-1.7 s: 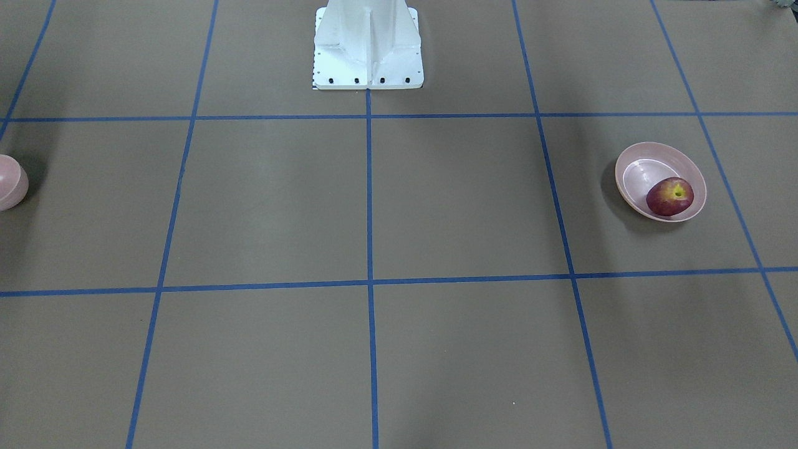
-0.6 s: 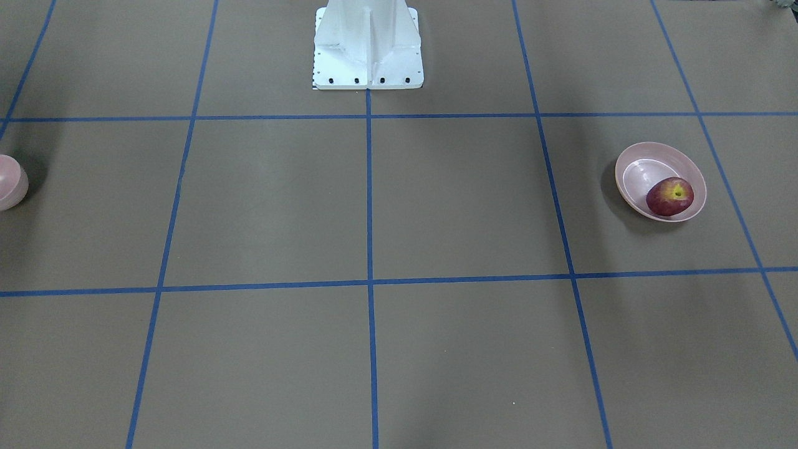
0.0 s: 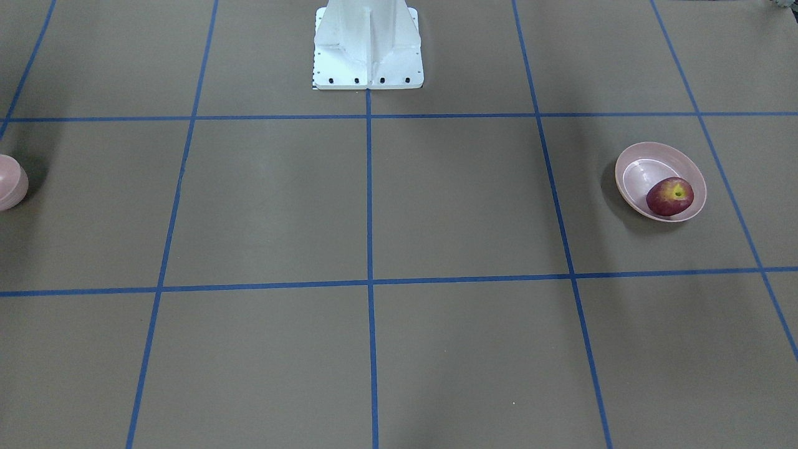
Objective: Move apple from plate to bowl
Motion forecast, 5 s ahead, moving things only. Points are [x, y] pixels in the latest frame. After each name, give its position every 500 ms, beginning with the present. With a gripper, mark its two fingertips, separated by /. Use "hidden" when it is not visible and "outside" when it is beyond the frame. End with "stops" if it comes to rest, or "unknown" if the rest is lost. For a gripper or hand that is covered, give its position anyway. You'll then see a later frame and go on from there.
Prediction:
robot's left gripper: outside outside outside outside outside [787, 181]/[741, 181] [744, 182]/[701, 184] [726, 192]/[684, 194] [712, 199]/[671, 201] [697, 198]/[657, 199] [693, 199]/[653, 200]

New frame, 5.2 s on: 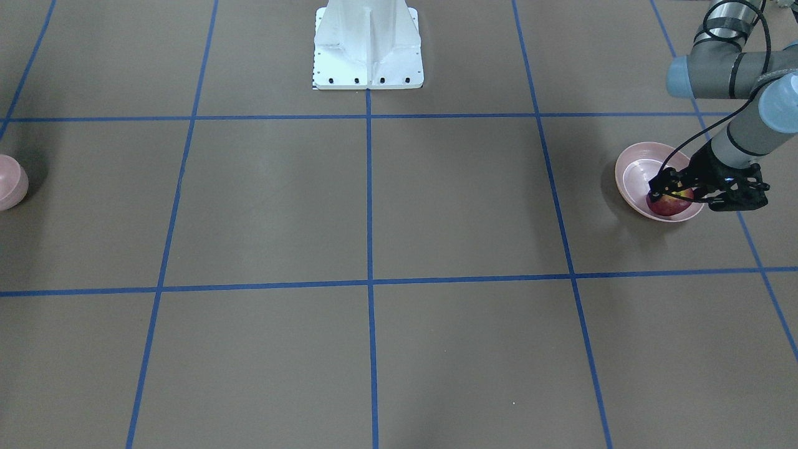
red apple: [670, 196] [670, 196] [666, 196] [666, 194] [669, 191] [661, 189] [653, 188] [650, 186] [650, 185] [651, 184] [625, 185]
small pink bowl: [1, 182] [1, 182] [1, 182] [1, 182] [1, 182] [1, 182] [1, 182] [6, 186] [15, 192] [24, 198] [104, 213]
robot's left gripper: [690, 199]/[650, 200] [688, 200]/[648, 202] [682, 202]/[644, 203] [683, 195]/[649, 196] [683, 192]/[645, 195] [671, 189]/[632, 191] [667, 187]/[628, 189] [667, 186]/[628, 189] [668, 185]/[629, 187] [669, 183]/[630, 185] [657, 186]/[618, 189]
robot's right gripper: outside outside outside outside outside outside outside outside outside outside [11, 235]/[10, 235]

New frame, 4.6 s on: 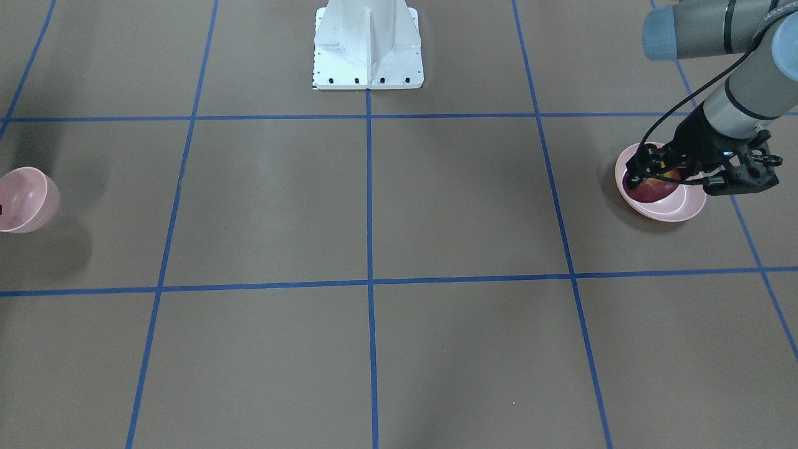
red apple: [651, 183] [617, 186] [583, 189] [551, 190] [525, 185] [500, 181] [473, 180] [435, 202] [397, 223] [377, 234] [373, 236]
small pink bowl: [26, 200] [127, 217] [228, 234] [312, 247] [334, 243] [355, 239] [374, 236] stops
robot's left gripper: [668, 183]/[629, 185] [650, 187]/[612, 191] [608, 191]/[571, 198] [569, 187]/[531, 195] [562, 187]/[525, 194] [559, 187]/[521, 194] [493, 174]/[455, 182] [418, 210]/[380, 220] [399, 224]/[362, 233] [389, 231]/[353, 239] [392, 232]/[356, 240]
robot's right gripper: outside [30, 244]/[29, 245] [177, 260]/[175, 260] [297, 248]/[295, 248] [339, 236]/[337, 236] [351, 234]/[333, 234] [335, 233]/[289, 234] [238, 235]/[190, 244] [220, 237]/[171, 247] [226, 236]/[178, 246] [230, 235]/[182, 245]

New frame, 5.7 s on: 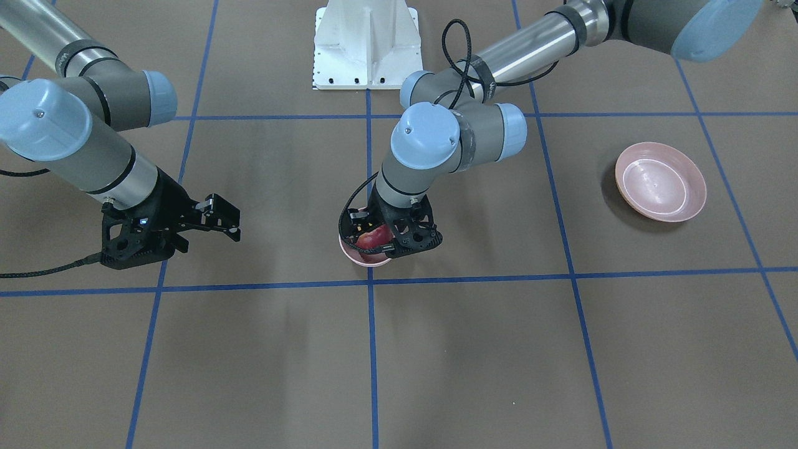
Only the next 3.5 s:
robot's left gripper: [395, 229]/[352, 238] [414, 232]/[370, 240] [507, 237]/[462, 238] [662, 230]/[615, 230] outside/[755, 209] outside outside outside
robot's right gripper: [232, 234]/[184, 244] [220, 240]/[171, 250] [119, 255]/[66, 267] [21, 259]/outside outside outside outside outside

